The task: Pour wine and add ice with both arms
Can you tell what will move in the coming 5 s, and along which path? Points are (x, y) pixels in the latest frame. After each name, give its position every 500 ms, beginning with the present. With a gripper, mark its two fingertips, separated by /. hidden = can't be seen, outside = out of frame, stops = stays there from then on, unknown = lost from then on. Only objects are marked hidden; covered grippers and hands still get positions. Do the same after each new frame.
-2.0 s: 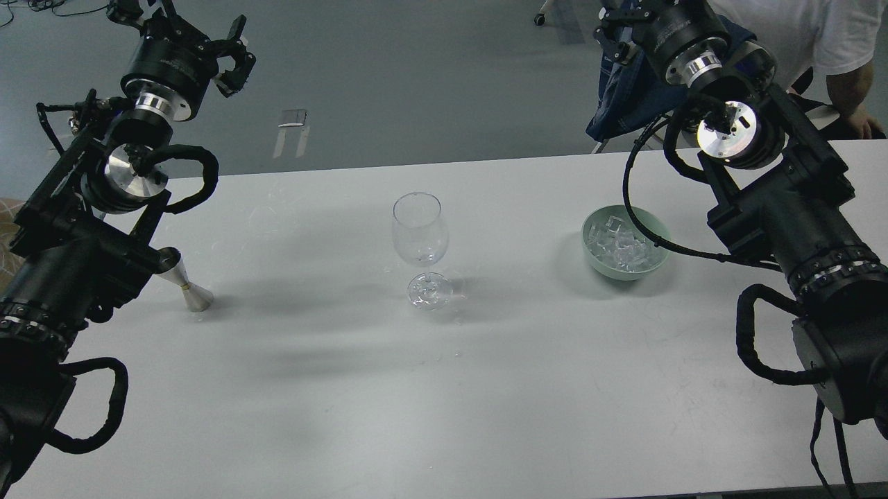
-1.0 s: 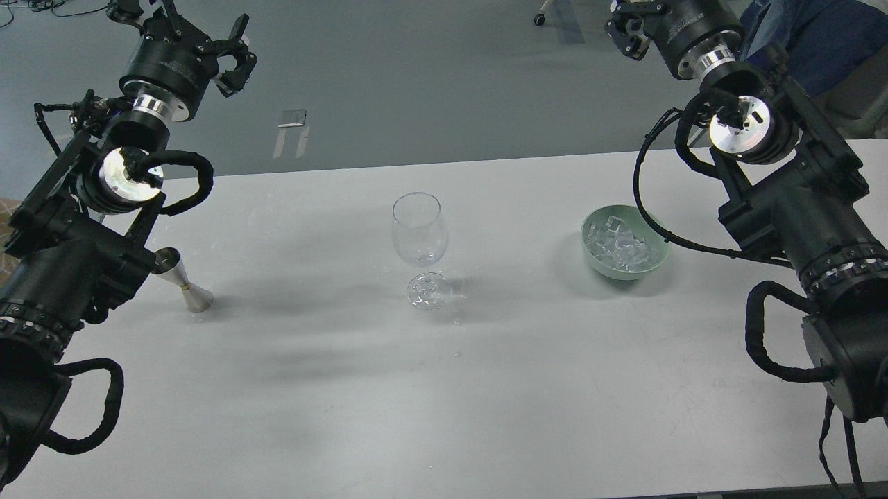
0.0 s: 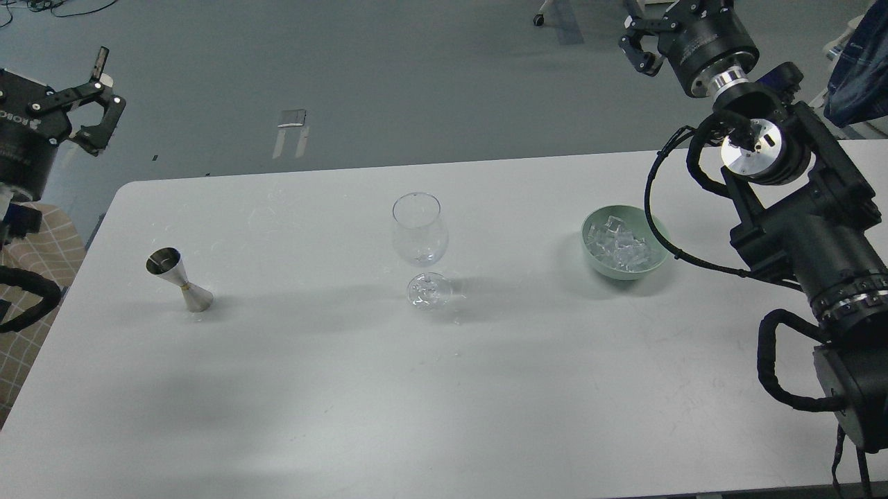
steel jigger: (182, 280) (182, 280) (182, 280) (182, 280) (182, 280) (182, 280) (182, 280) (182, 280) (182, 280) (176, 280) (165, 271)
robot's left gripper: outside/(98, 48) outside/(36, 192) outside/(40, 241) outside/(88, 289) (95, 311)/(170, 318) (142, 300)/(186, 302) (150, 283)/(191, 283) (152, 283)/(193, 282) (153, 270)/(192, 267) (160, 267)/(185, 265) (160, 258)/(175, 257)
robot's right gripper: outside outside/(631, 4) outside/(632, 8) outside/(637, 14) outside/(649, 16) outside/(662, 9) outside/(666, 14) stops

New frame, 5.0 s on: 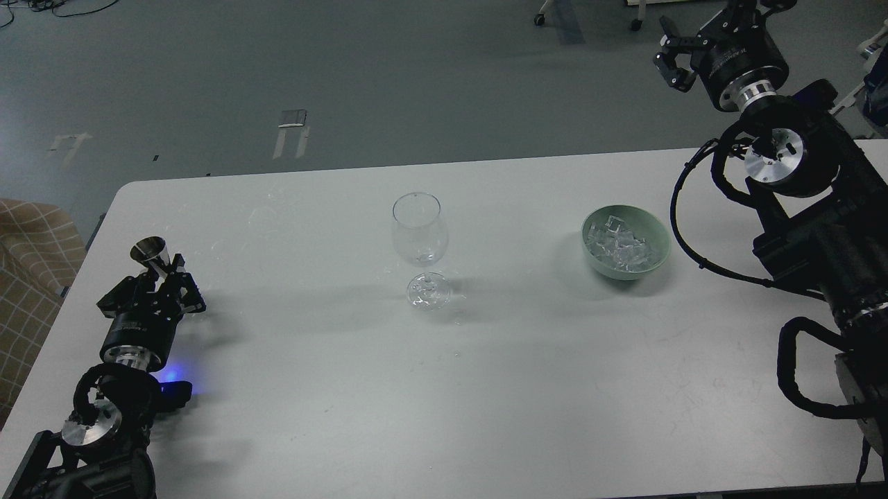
steel jigger: (165, 272) (155, 240) (145, 202) (164, 175) (201, 156) (268, 155) (306, 159) (332, 161) (347, 170) (344, 165) (370, 169)
robot's left gripper: (160, 258)/(176, 258) (160, 240)/(167, 240) (150, 190)/(151, 190) (158, 154)/(158, 154) (210, 147)/(210, 147) (280, 146)/(280, 146) (308, 150)/(308, 150) (345, 151)/(345, 151) (360, 164)/(360, 164) (353, 157)/(353, 157) (382, 157)/(382, 157)
robot's right gripper: outside/(666, 17) outside/(664, 17) outside/(666, 15) outside/(664, 16) outside/(662, 19) outside/(662, 23) outside/(662, 28) outside/(661, 30) outside/(664, 35) stops

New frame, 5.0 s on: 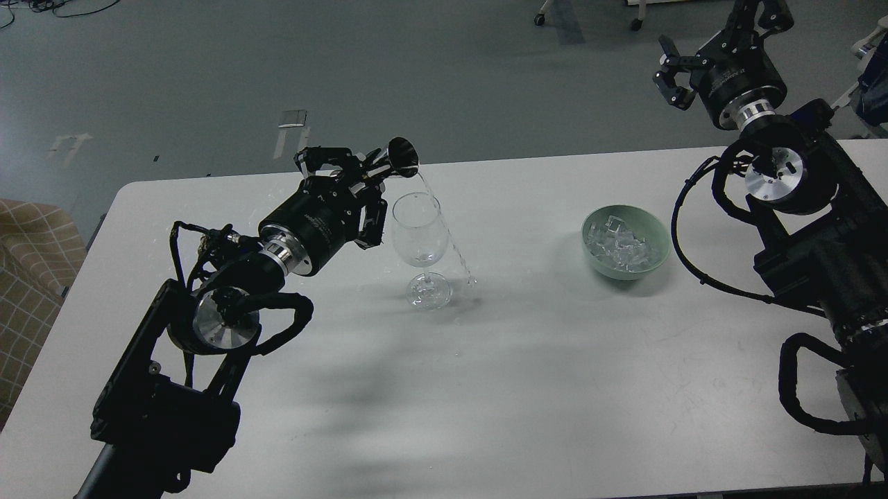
steel jigger: (373, 169) (367, 168) (366, 170) (369, 178) (361, 170) (367, 162) (374, 147) (383, 146) (375, 107) (319, 85) (252, 97)
robot's left gripper: (382, 158)/(382, 158) (375, 160)/(375, 160) (374, 157)/(374, 157) (373, 167)/(373, 167) (367, 157)/(367, 157) (363, 145)/(363, 145) (374, 126)/(374, 126) (387, 130)/(387, 130) (378, 85)/(378, 85) (324, 34)/(324, 34) (262, 84)/(262, 84)
robot's right gripper: outside/(665, 37) outside/(666, 38) outside/(668, 38) outside/(668, 40) outside/(668, 46) outside/(668, 47) outside/(674, 51) outside/(679, 51) outside/(677, 47) outside/(709, 18) outside/(752, 4)

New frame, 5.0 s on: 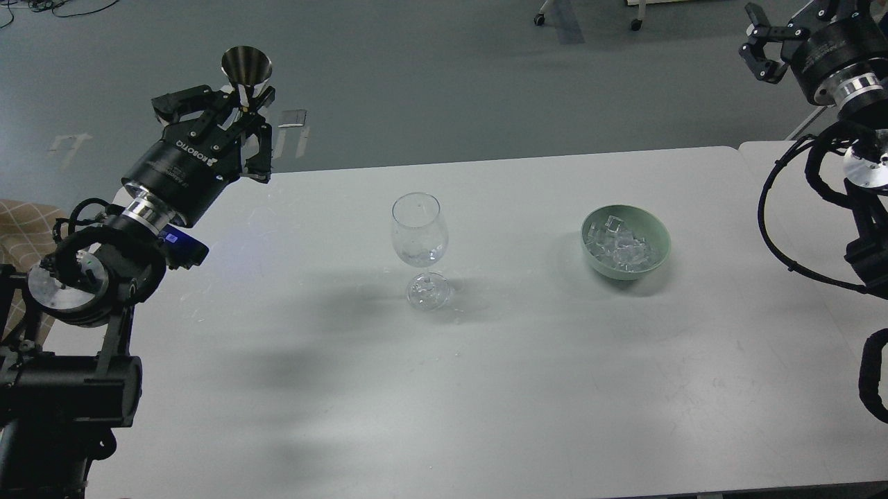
steel jigger: (250, 97) (196, 115) (159, 146) (189, 194) (195, 192) (205, 206) (214, 211) (224, 220) (228, 224) (229, 229) (232, 230)
robot's left gripper: (261, 85)/(261, 85) (199, 113)/(199, 113) (167, 142)/(167, 142) (197, 189)/(197, 189) (201, 183)/(201, 183) (207, 202)/(212, 202) (211, 205)/(227, 205) (213, 206)/(234, 205) (210, 204)/(236, 203) (209, 207)/(240, 205) (201, 198)/(246, 197)
robot's right gripper: outside/(751, 4) outside outside/(739, 2) outside/(744, 25) outside/(755, 23) outside/(751, 29) outside/(751, 33) outside/(751, 37) outside/(752, 37) outside/(759, 38) outside/(765, 37)

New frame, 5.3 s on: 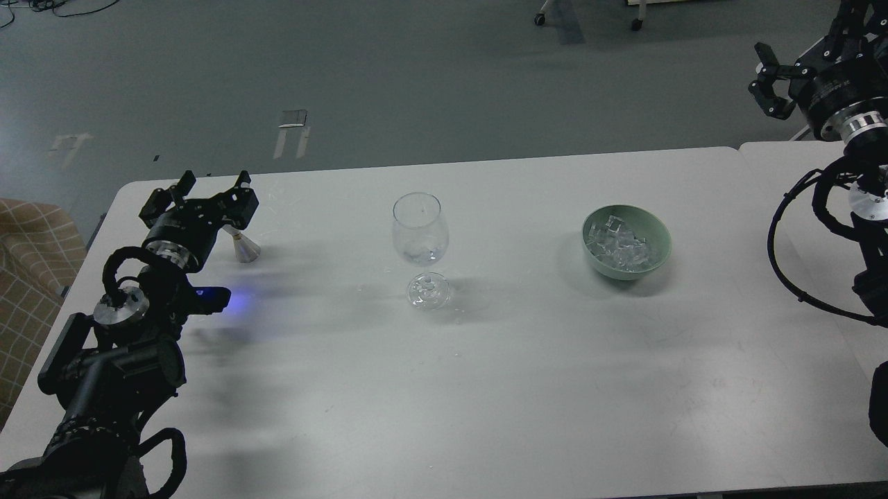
robot's left gripper: (193, 180)/(243, 180) (210, 75)/(272, 94) (219, 11)/(281, 55) (190, 23)/(254, 68) (202, 47)/(264, 90) (200, 37)/(263, 81) (201, 45)/(263, 87) (196, 47)/(259, 89) stops
robot's right gripper: outside/(762, 43) outside/(775, 19) outside outside outside (664, 154)/(712, 139) (597, 207)/(632, 196) (597, 233)/(630, 220) (603, 240)/(635, 227) (611, 248)/(637, 237) (617, 245)/(641, 236)

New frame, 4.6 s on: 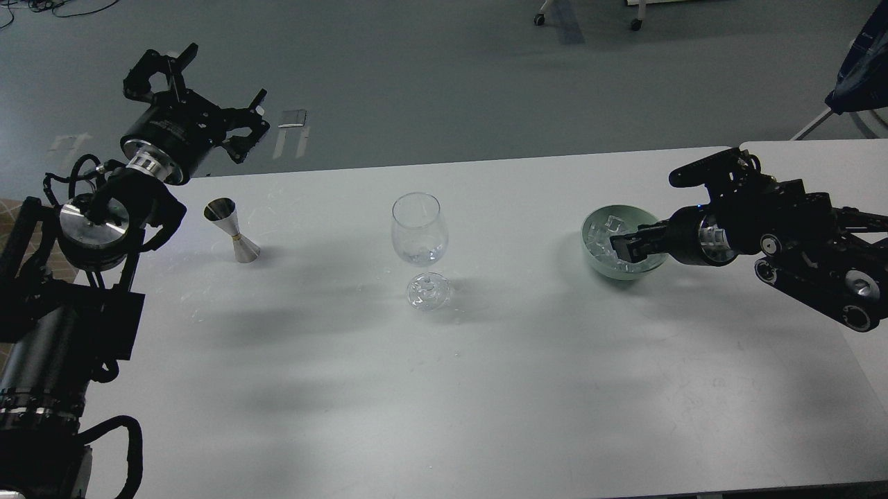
clear ice cube: (620, 243) (621, 241) (621, 239) (622, 233) (618, 230) (614, 224) (588, 184) (504, 154) (401, 169) (396, 179) (403, 181)
robot's left gripper: (196, 49)/(259, 90) (199, 58)/(261, 99) (200, 64)/(262, 104) (194, 61)/(257, 100) (194, 64)/(256, 103) (192, 63)/(255, 102) (189, 59)/(253, 98) (188, 57)/(251, 96) (183, 58)/(246, 97) stops
robot's right gripper: (614, 247)/(638, 237) (618, 244)/(638, 236) (617, 247)/(638, 239) (619, 246)/(640, 238) (611, 242)/(632, 235) (611, 243)/(623, 239) (600, 203)/(612, 200) (508, 161)/(519, 155) (392, 186)/(403, 178) (387, 188)/(399, 181) (392, 195)/(404, 187)

